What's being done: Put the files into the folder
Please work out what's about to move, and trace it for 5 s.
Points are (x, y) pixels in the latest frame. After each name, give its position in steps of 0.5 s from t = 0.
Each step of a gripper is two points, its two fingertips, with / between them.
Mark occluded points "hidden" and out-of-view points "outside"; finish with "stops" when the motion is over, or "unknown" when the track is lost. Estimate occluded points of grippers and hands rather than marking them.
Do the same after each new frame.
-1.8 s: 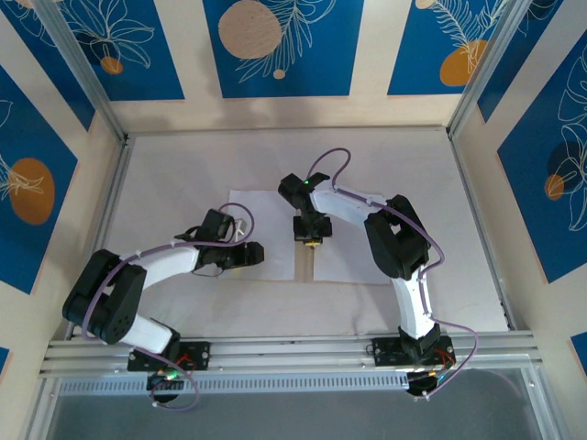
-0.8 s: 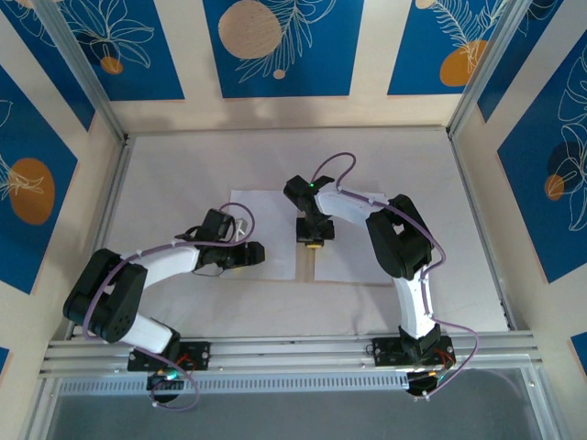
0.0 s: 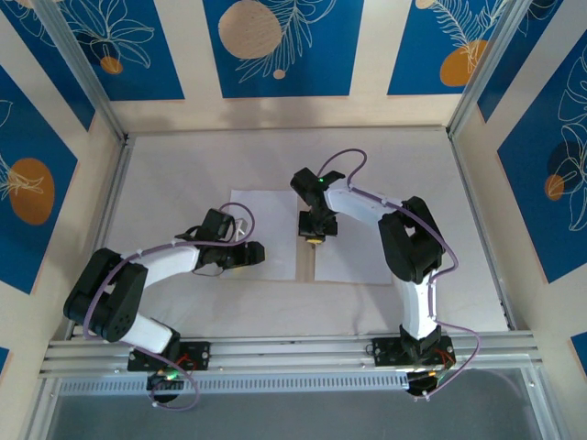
robot's left gripper: (246, 261)/(263, 257) (246, 261)/(264, 257) (246, 261)/(264, 257) (246, 261)/(264, 257) (246, 261)/(264, 257) (246, 260)/(264, 257) (246, 261)/(264, 257) (246, 260)/(264, 256) (233, 259)/(256, 254) (206, 255)/(236, 250) (202, 280)/(230, 267)
robot's right gripper: (314, 240)/(315, 240) (315, 241)/(316, 241) (315, 242)/(316, 242) (315, 244)/(316, 244) (315, 245)/(316, 245) (315, 245)/(315, 245) (315, 244)/(316, 244) (319, 232)/(319, 232) (324, 233)/(331, 234) (331, 256)/(345, 256) (333, 255)/(348, 255)

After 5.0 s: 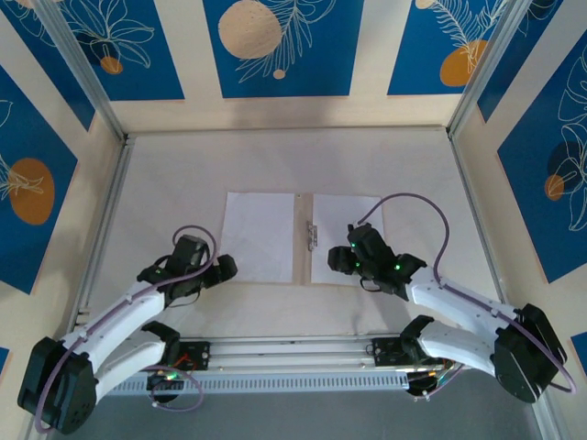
beige folder with metal clip: (303, 239) (303, 239) (303, 239) (303, 239) (308, 236) (314, 231) (291, 223) (281, 219) (274, 217) (270, 217) (267, 218)
white paper sheet: (349, 240) (349, 240) (349, 240) (349, 240) (354, 236) (360, 236) (333, 232) (302, 226) (282, 222) (279, 222) (276, 223)
robot's left gripper: (202, 280)/(230, 267) (209, 277)/(234, 264) (212, 278)/(235, 266) (217, 279)/(235, 268) (224, 272)/(235, 265) (233, 256)/(233, 256) (219, 236)/(219, 236) (210, 220)/(210, 220) (251, 226)/(251, 226) (287, 240)/(287, 241) (296, 231)/(312, 238)
robot's right gripper: (333, 255)/(349, 255) (340, 251)/(355, 254) (341, 251)/(356, 253) stops

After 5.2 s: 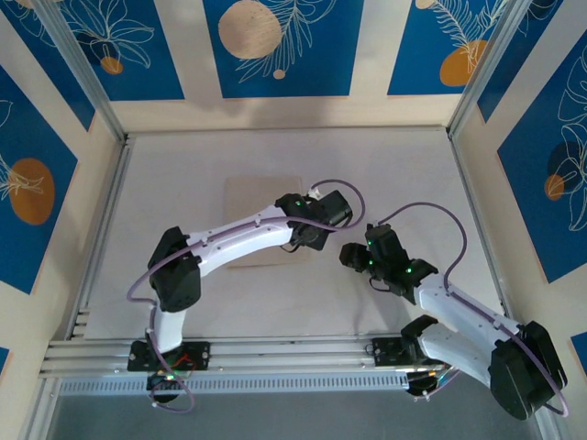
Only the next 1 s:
robot's left gripper: (292, 224)/(315, 234) (215, 196)/(250, 207) (147, 220)/(182, 219)
robot's right gripper: (345, 251)/(360, 255) (349, 229)/(373, 234) (384, 208)/(415, 218)

